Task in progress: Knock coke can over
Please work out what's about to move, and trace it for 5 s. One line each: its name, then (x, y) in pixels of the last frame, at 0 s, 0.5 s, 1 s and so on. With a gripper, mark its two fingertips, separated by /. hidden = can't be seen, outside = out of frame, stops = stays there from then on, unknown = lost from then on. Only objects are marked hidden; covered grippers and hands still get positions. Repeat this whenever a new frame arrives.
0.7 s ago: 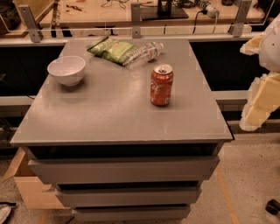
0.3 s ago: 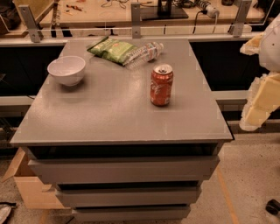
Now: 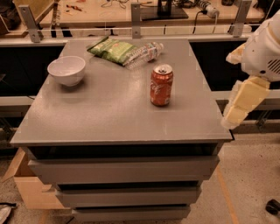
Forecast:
red coke can: (161, 85) (161, 85) (161, 85) (161, 85) (161, 85) (161, 85) (161, 85) (161, 85) (163, 80) (168, 75) (168, 79)
robot gripper: (226, 125)/(228, 59) (206, 117)/(214, 63) (188, 111)/(203, 64) (173, 105)/(194, 63) (162, 103)/(185, 63) (153, 100)/(178, 63) (151, 95)/(170, 67) (150, 90)/(162, 73) (155, 86)/(162, 68) (160, 82)/(164, 63) (161, 87)/(163, 70)

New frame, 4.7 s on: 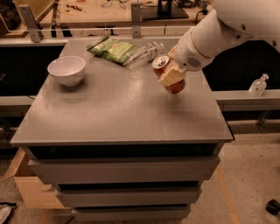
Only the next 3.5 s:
red coke can: (169, 74) (168, 81) (167, 88) (165, 94) (163, 95) (163, 96) stops
robot gripper: (161, 82)/(164, 64) (161, 90)/(163, 72) (161, 99)/(162, 81) (160, 105)/(160, 88) (159, 107)/(159, 89) (160, 108)/(159, 88) (162, 114)/(157, 80) (169, 118)/(159, 72)

